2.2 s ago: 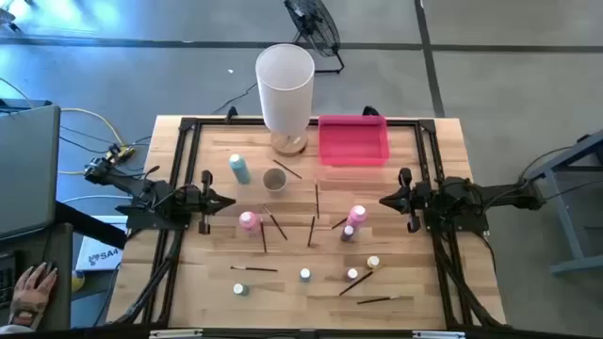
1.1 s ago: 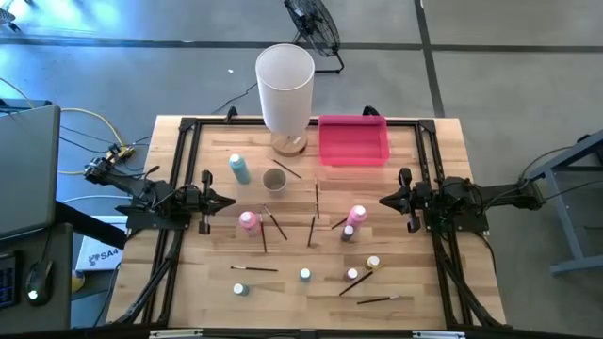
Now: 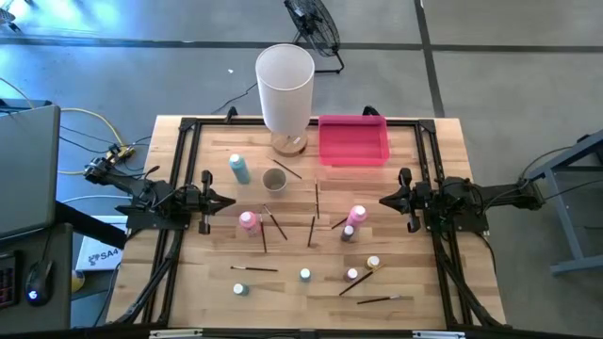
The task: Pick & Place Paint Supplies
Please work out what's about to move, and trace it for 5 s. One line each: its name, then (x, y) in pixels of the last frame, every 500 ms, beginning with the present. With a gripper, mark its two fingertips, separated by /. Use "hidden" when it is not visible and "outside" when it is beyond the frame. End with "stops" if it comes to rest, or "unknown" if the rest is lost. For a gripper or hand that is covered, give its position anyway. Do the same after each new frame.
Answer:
robot's left gripper: (235, 205)/(235, 205) (235, 205)/(235, 205) (234, 203)/(234, 203) (234, 205)/(234, 205) (234, 205)/(234, 205) (234, 204)/(234, 204) (235, 197)/(235, 197) (235, 194)/(235, 194) (235, 194)/(235, 194) (234, 194)/(234, 194) (231, 189)/(231, 189)

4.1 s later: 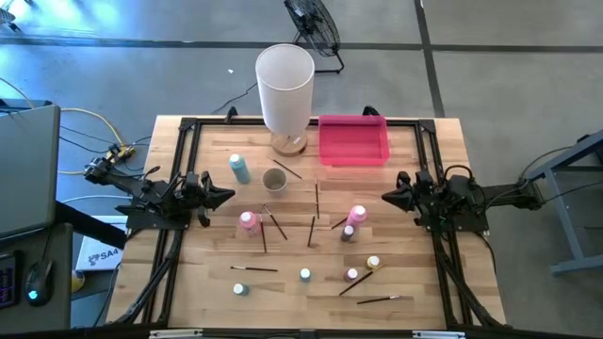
robot's left gripper: (235, 194)/(235, 194) (234, 193)/(234, 193) (229, 187)/(229, 187) (225, 183)/(225, 183) (231, 185)/(231, 185) stops
robot's right gripper: (382, 196)/(382, 196) (382, 194)/(382, 194) (385, 191)/(385, 191) (381, 188)/(381, 188) (371, 186)/(371, 186) (366, 187)/(366, 187) (356, 187)/(356, 187) (359, 204)/(359, 204) stops

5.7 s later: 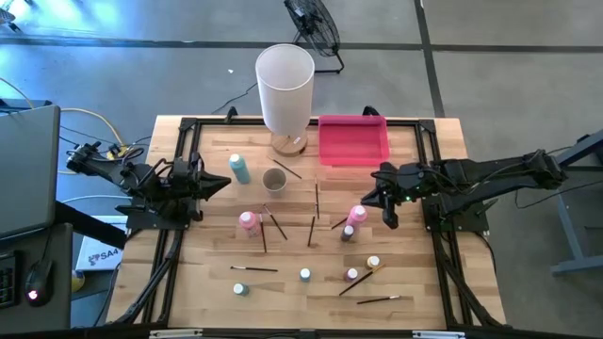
pink paint bottle with white cap: (355, 218) (355, 218) (355, 218) (355, 218) (355, 218) (354, 218) (354, 218) (354, 218) (354, 218) (359, 203) (365, 169)
thin black paintbrush: (345, 219) (345, 219) (345, 219) (345, 219) (345, 219) (345, 219) (342, 214) (339, 207) (336, 202) stops
robot's right gripper: (361, 202)/(361, 201) (360, 207)/(361, 193) (360, 210)/(359, 194) (360, 210)/(360, 194) (359, 221)/(358, 205) (355, 222)/(355, 206) (355, 219)/(356, 209) (355, 218)/(355, 210) (356, 218)/(356, 211) (361, 198)/(363, 191) (368, 161)/(371, 155)

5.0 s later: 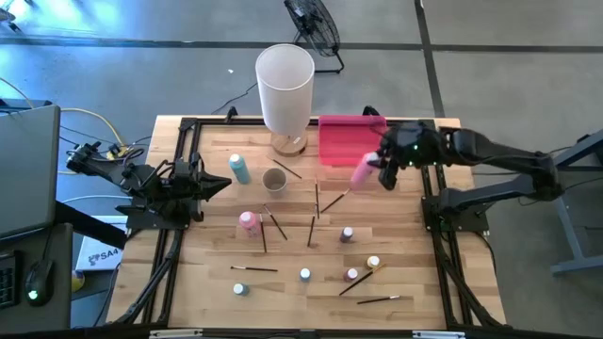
pink paint bottle with white cap: (365, 169) (360, 145) (363, 124) (366, 123) (370, 121) stops
robot's left gripper: (232, 183)/(232, 183) (232, 178)/(232, 178) (230, 169)/(230, 169) stops
robot's right gripper: (368, 161)/(371, 155) (360, 136)/(365, 131) (363, 113)/(369, 110) (363, 108)/(369, 105) (367, 107)/(372, 104) (370, 106)/(376, 103) (367, 111)/(373, 108) (367, 114)/(374, 110) (371, 112)/(381, 106) (380, 108)/(392, 99) (393, 116)/(400, 106)

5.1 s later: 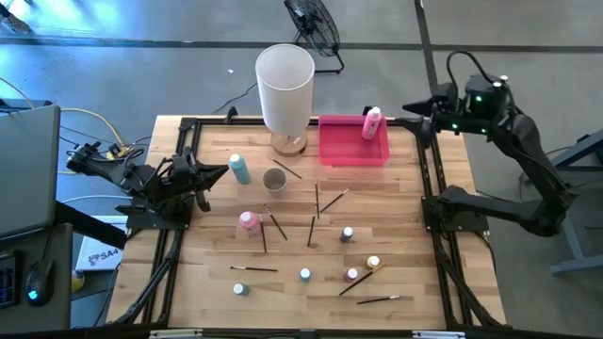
robot's left gripper: (230, 168)/(230, 168) (230, 169)/(230, 169) (230, 169)/(230, 169) (230, 169)/(230, 169) (231, 171)/(231, 171) (230, 169)/(230, 169) (228, 167)/(228, 167) (220, 153)/(220, 153) stops
robot's right gripper: (395, 120)/(401, 109) (396, 144)/(395, 132) (397, 165)/(395, 160) (393, 173)/(392, 173) (369, 189)/(369, 189) (359, 170)/(359, 170) (363, 164)/(363, 164) (368, 155)/(368, 155) (367, 147)/(367, 147) stops

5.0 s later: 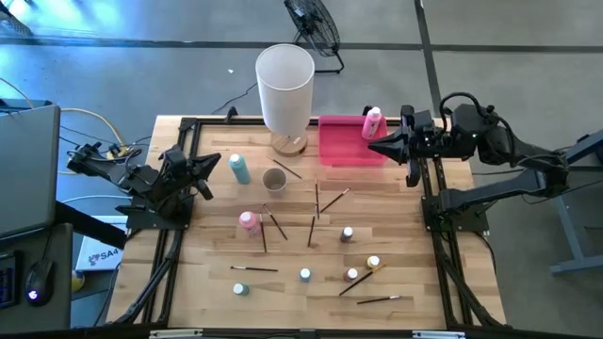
robot's left gripper: (222, 156)/(222, 156) (228, 169)/(228, 169) (229, 172)/(229, 172) (228, 168)/(228, 168) (224, 165)/(229, 172) (220, 167)/(226, 176) (222, 170)/(229, 179) (229, 174)/(237, 184) (247, 168)/(250, 175) (245, 158)/(247, 163) (228, 147)/(233, 154)
robot's right gripper: (368, 146)/(368, 145) (349, 152)/(349, 151) (329, 160)/(329, 160) (329, 168)/(329, 167) stops

